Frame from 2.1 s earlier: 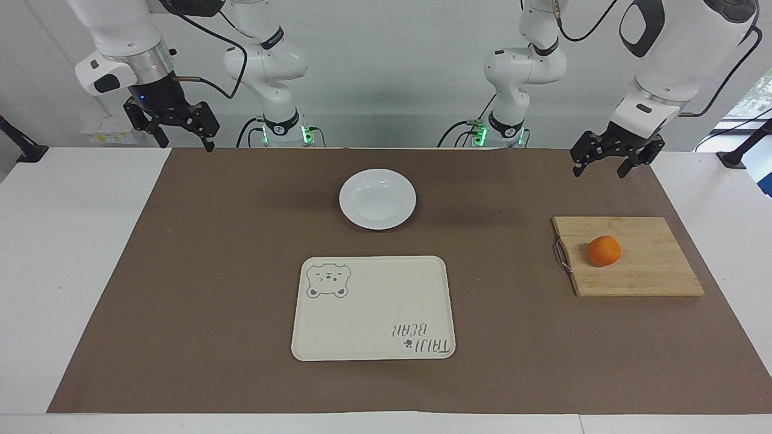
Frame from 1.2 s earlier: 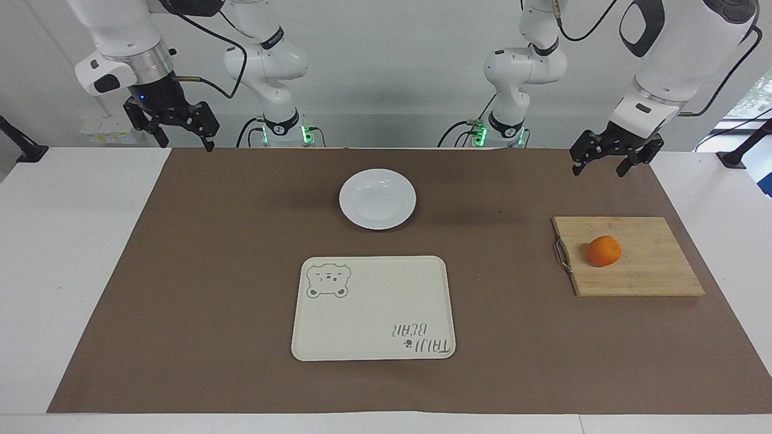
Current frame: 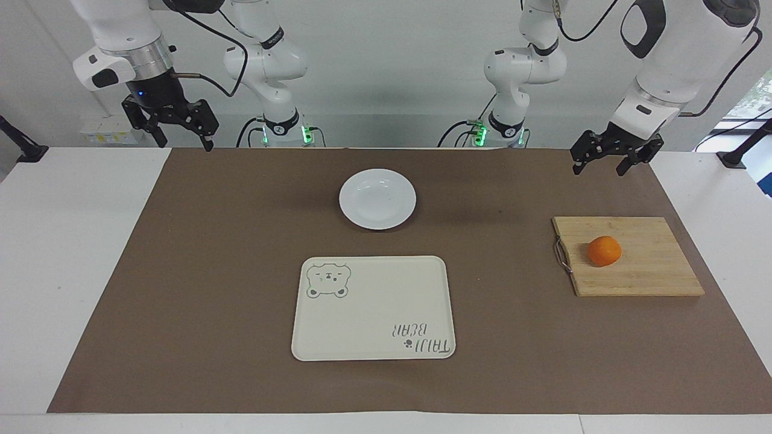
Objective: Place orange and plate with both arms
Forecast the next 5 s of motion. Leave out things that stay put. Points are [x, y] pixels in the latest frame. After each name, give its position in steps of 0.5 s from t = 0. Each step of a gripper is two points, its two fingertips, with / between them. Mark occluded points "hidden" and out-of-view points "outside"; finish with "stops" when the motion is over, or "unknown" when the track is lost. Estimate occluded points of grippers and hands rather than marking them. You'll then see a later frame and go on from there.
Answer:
orange: [604, 251] [604, 251] [604, 251] [604, 251] [604, 251] [604, 251] [604, 251] [607, 250] [614, 247] [599, 241] [569, 237]
robot's left gripper: [580, 171]/[621, 171] [589, 175]/[628, 175] [603, 189]/[641, 191] [602, 208]/[639, 210] [598, 233]/[631, 235] [593, 247]/[625, 248] [592, 254]/[617, 254] [601, 252]/[626, 252] [603, 243]/[630, 243] [589, 246]/[616, 245] [547, 239]/[575, 237]

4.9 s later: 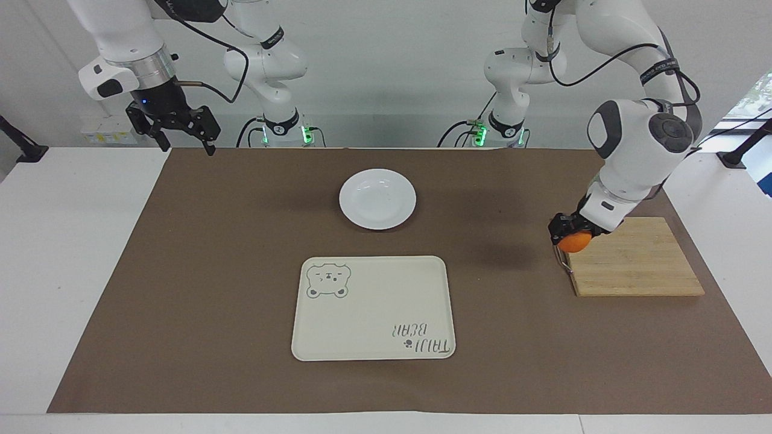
orange: [574, 237] [550, 234] [470, 216] [432, 210] [412, 204] [389, 197] [382, 194] stops
robot's left gripper: [559, 242]/[586, 240] [496, 232]/[524, 228] [437, 218]/[464, 213] [403, 213]/[428, 209] [382, 209]/[406, 207] [372, 204]/[395, 202] [372, 202]/[401, 199] [419, 218]/[450, 214] [483, 234]/[517, 231] [551, 223]/[589, 224] [573, 189]/[614, 192]
robot's right gripper: [168, 148]/[210, 152] [179, 150]/[219, 152] [199, 151]/[237, 148] [196, 152]/[233, 148] [196, 152]/[233, 148] [196, 152]/[233, 148] [206, 155]/[238, 148] [236, 171]/[264, 159] [269, 195]/[290, 181] [305, 212]/[324, 199] [322, 209]/[338, 195]

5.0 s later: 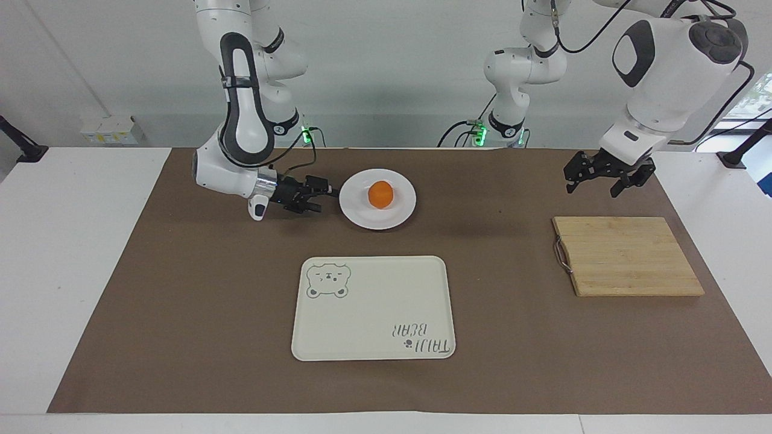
orange: [381, 194] [381, 194] [381, 194] [381, 194] [383, 194] [387, 194] [392, 200] [395, 220] [392, 240] [396, 273] [398, 289]
white plate: [378, 199] [378, 199] [378, 199] [378, 199] [380, 198] [385, 200] [390, 213] [392, 240] [389, 262] [385, 284] [381, 296]
robot's left gripper: [573, 192]/[613, 195] [579, 168]/[621, 170] stops
robot's right gripper: [321, 209]/[337, 195] [339, 208]/[354, 194] [341, 206]/[355, 192] [348, 203]/[362, 189] [356, 201]/[362, 195] [358, 199]/[359, 198] [362, 215]/[363, 214] [364, 237]/[365, 237] [354, 267]/[355, 266] [349, 292]/[350, 292] [349, 290]/[350, 290]

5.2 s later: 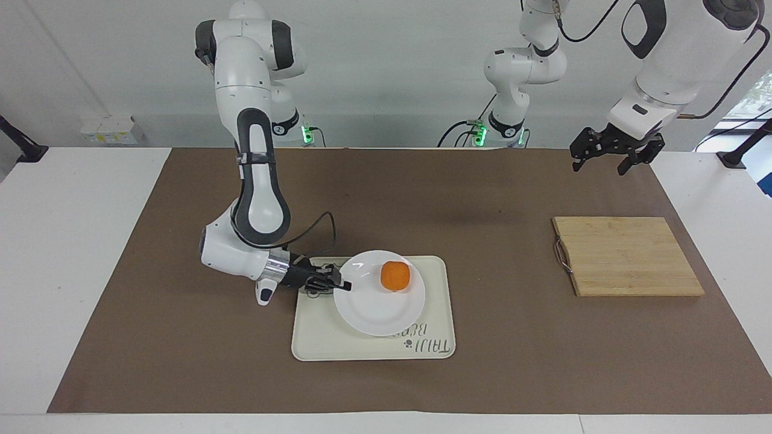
orange: [394, 276] [394, 275] [396, 291] stops
robot's right gripper: [348, 288]/[349, 288] [343, 287]/[350, 283] [313, 282]/[338, 273] [252, 275]/[288, 269] [200, 246]/[241, 244] [163, 188]/[206, 189] [156, 158]/[199, 160] [159, 156]/[202, 157] [147, 146]/[193, 147] stops

